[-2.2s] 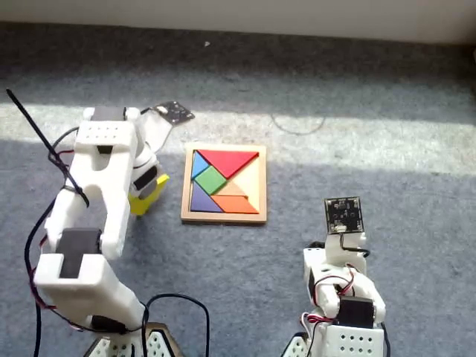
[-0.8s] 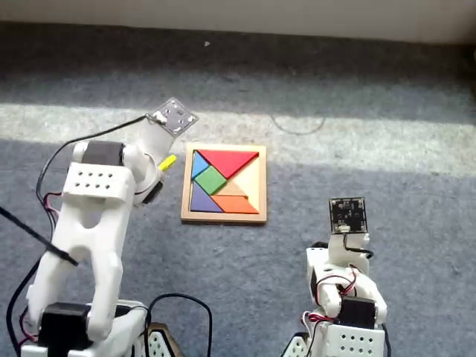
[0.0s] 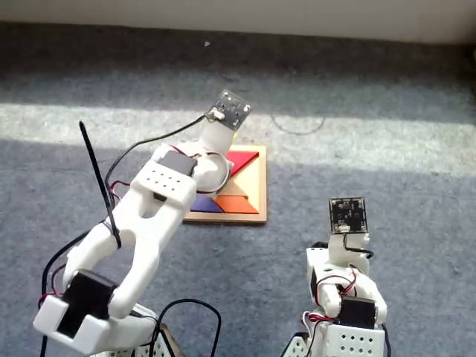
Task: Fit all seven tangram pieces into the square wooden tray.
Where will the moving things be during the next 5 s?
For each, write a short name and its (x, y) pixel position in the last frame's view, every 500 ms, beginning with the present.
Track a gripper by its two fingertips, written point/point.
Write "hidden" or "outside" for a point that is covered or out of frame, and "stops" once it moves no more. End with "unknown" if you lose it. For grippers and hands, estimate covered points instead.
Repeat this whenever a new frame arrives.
large yellow triangle: (219, 155) (237, 171) (248, 180) (254, 180) (256, 177) (257, 174) (254, 179) stops
left gripper: (215, 154)/(229, 161) (234, 168)/(247, 177) (244, 177)/(257, 185) (242, 176)/(255, 185) (235, 171)/(247, 178) (239, 177)/(247, 183) (233, 181)/(240, 186) (237, 177)/(244, 182) (242, 175)/(249, 180) stops

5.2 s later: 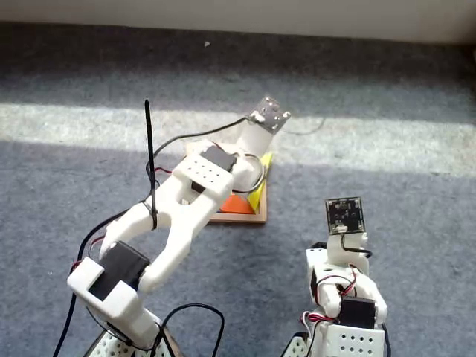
left gripper: (241, 173)/(248, 178) (257, 175)/(263, 179) (253, 169)/(260, 173) (246, 165)/(253, 170) (239, 162)/(246, 167) (228, 160)/(235, 164) (204, 154)/(210, 157) (173, 155)/(179, 156) (153, 175)/(158, 175) (144, 205)/(150, 205) (135, 234)/(142, 234)
right gripper: (323, 244)/(330, 244) (323, 244)/(330, 244) (323, 244)/(330, 244) (323, 244)/(330, 244) (323, 244)/(330, 244) (323, 244)/(330, 244) (323, 243)/(330, 243) (323, 242)/(330, 242) (320, 243)/(328, 243) (314, 246)/(322, 246) (308, 249)/(316, 249)

